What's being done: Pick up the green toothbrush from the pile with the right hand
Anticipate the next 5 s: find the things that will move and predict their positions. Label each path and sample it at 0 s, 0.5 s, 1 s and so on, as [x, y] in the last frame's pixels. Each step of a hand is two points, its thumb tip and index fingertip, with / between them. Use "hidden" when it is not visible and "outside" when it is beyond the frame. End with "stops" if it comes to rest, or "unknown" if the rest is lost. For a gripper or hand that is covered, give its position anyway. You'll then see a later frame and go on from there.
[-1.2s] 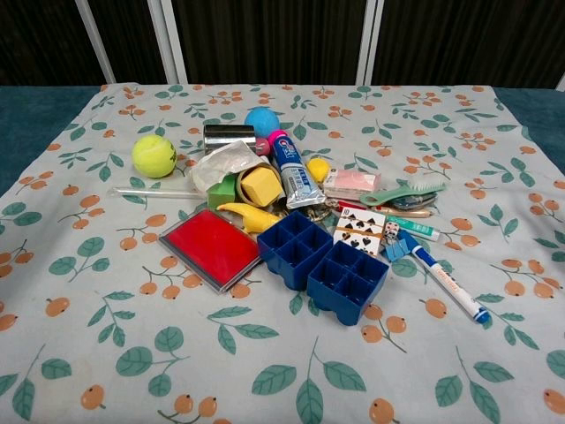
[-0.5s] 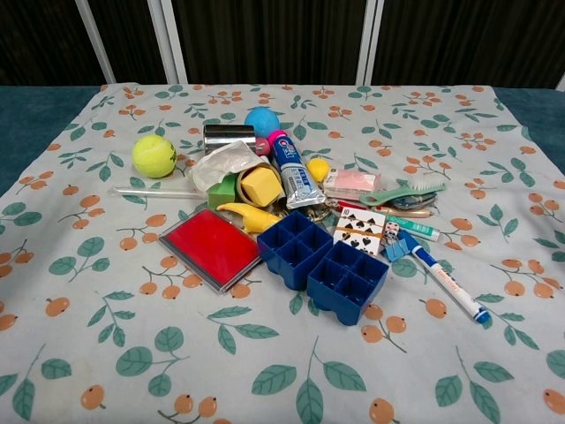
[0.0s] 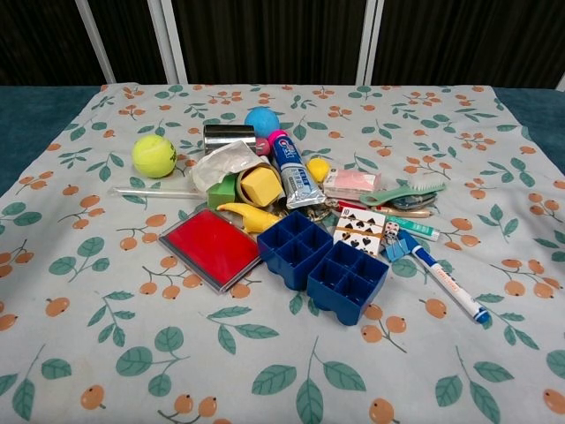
green toothbrush: [407, 191] [407, 191] [407, 191] [407, 191] [408, 190] [407, 190] [406, 192] [405, 190] [408, 187] [418, 177] [439, 117]
five-fingered robot hand: outside outside [501, 204]/[464, 125] [457, 202]/[424, 139] [426, 194]/[403, 159] [438, 201]/[415, 170] [432, 204]/[415, 179] [426, 202]/[416, 180] [429, 196]/[422, 177] [438, 183]/[434, 165] [457, 133]/[457, 110]

